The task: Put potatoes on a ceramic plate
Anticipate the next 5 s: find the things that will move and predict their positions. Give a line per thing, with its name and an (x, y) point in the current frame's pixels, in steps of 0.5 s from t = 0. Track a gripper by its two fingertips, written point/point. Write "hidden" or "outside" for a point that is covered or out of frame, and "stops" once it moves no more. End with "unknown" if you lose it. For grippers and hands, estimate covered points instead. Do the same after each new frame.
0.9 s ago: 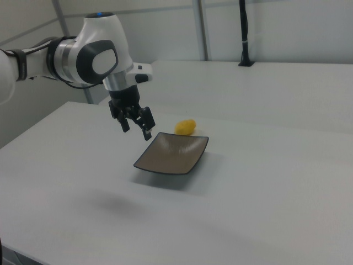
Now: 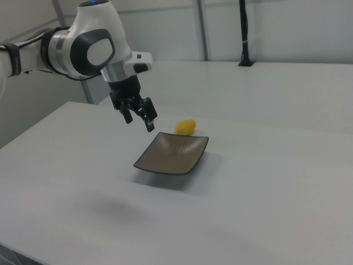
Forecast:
yellow potato: (185, 128) (185, 128) (185, 128) (185, 128) (185, 128) (185, 128) (184, 125) (182, 119) (179, 112) (174, 135) (170, 157)
gripper: (151, 129)/(131, 122) (154, 118)/(137, 110) (166, 108)/(152, 97) (173, 106)/(162, 93) (183, 118)/(172, 105) (187, 126)/(176, 114) (190, 132)/(179, 121) (189, 125)/(182, 117) (184, 112)/(176, 104) (176, 132)/(166, 123) (170, 139)/(156, 133)

